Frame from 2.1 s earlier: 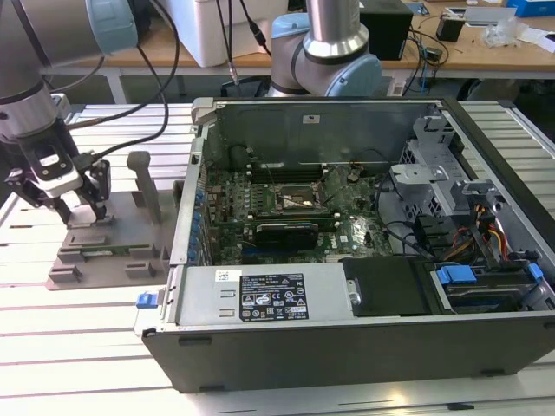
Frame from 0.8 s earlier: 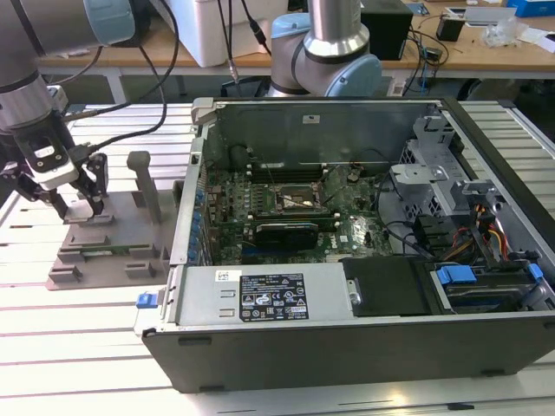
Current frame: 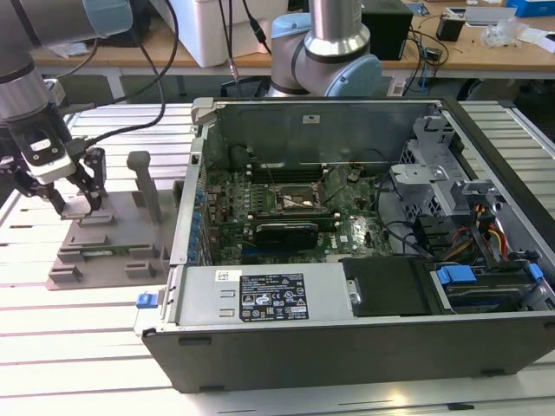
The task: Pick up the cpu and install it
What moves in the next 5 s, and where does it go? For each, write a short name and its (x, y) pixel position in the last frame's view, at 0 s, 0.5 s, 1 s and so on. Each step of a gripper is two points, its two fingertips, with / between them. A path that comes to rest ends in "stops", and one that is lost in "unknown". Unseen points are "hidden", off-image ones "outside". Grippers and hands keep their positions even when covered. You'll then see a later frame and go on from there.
silver square CPU: (75, 207) (74, 204) (72, 201) (70, 198) (68, 194) (65, 188) (63, 184) (62, 182) (60, 177) (58, 174) (56, 170)
gripper: (94, 207)/(65, 210) (93, 203)/(63, 207) (91, 199)/(60, 203) (90, 197)/(59, 200) (88, 194)/(57, 197) (86, 189)/(55, 193) (84, 184)/(52, 188) (82, 181)/(51, 184) (81, 178)/(49, 181) (80, 175)/(47, 178) (77, 170)/(44, 173)

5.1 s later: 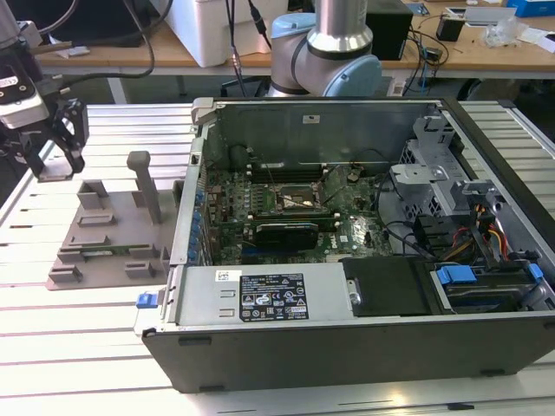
silver square CPU: (55, 170) (54, 166) (52, 162) (49, 158) (46, 153) (44, 149) (42, 145) (40, 141) (38, 138) (36, 134) (32, 129)
gripper: (77, 170)/(44, 173) (76, 167)/(42, 170) (74, 163)/(40, 166) (72, 159)/(38, 162) (69, 153)/(35, 156) (67, 149)/(32, 152) (66, 146)/(31, 150) (63, 142)/(28, 145) (62, 138)/(26, 141) (60, 134)/(24, 137) (57, 127)/(20, 130)

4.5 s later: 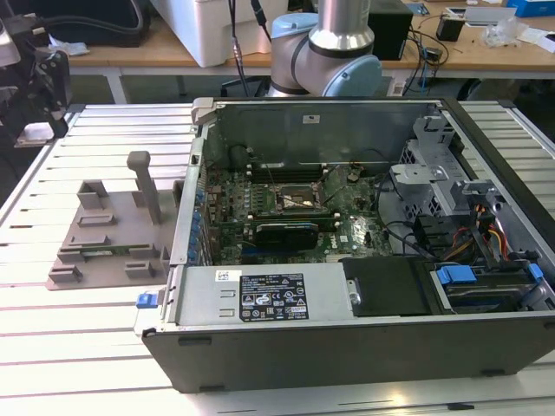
silver square CPU: (36, 134) (32, 129) (32, 126) (36, 125) (43, 125) (61, 124) (73, 123) (85, 123) (97, 123) (109, 123) (120, 123)
gripper: (60, 134)/(24, 137) (57, 127)/(20, 130) (56, 126)/(19, 129) (58, 126)/(21, 129) (73, 126)/(36, 129) (84, 126)/(48, 129) (97, 126)/(61, 129) (108, 125)/(72, 128) (120, 125)/(84, 128) (132, 125)/(97, 128) (145, 125)/(109, 128)

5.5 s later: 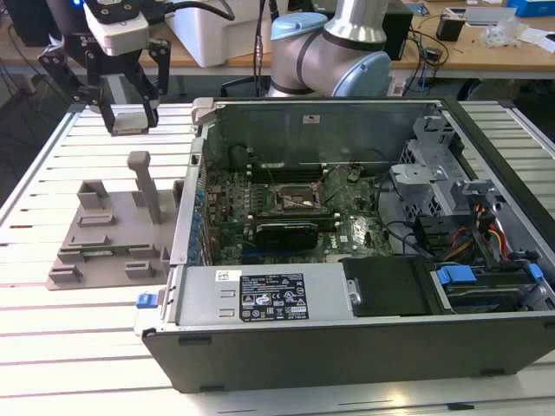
silver square CPU: (130, 123) (143, 122) (157, 122) (171, 121) (186, 120) (199, 119) (211, 118) (222, 117) (231, 117) (243, 116) (252, 116)
gripper: (154, 125)/(119, 128) (168, 124)/(133, 127) (178, 124)/(143, 127) (190, 123)/(155, 126) (204, 123)/(170, 126) (216, 122)/(182, 125) (229, 121)/(196, 124) (240, 120)/(207, 123) (248, 120)/(215, 123) (260, 119)/(227, 122) (269, 119)/(236, 121)

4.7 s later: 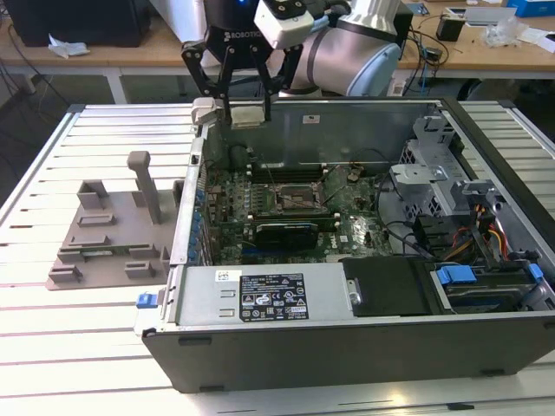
silver square CPU: (248, 116) (255, 116) (261, 116) (268, 117) (274, 118) (277, 120) (280, 122) (282, 123) (283, 125) stops
gripper: (262, 119)/(230, 122) (272, 118)/(240, 121) (277, 118)/(245, 121) (286, 119)/(254, 121) (290, 121)/(259, 123) (292, 123)/(261, 125) (294, 124)/(264, 126) (296, 125)/(266, 128) (298, 127)/(268, 129) stops

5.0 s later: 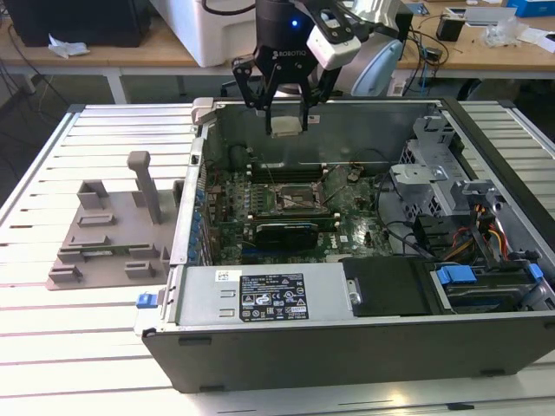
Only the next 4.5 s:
silver square CPU: (286, 127) (288, 128) (289, 129) (290, 131) (291, 133) (291, 134) stops
gripper: (300, 128)/(270, 131) (301, 130)/(272, 132) (303, 131)/(273, 134) (304, 134)/(275, 136) (305, 135)/(275, 137) stops

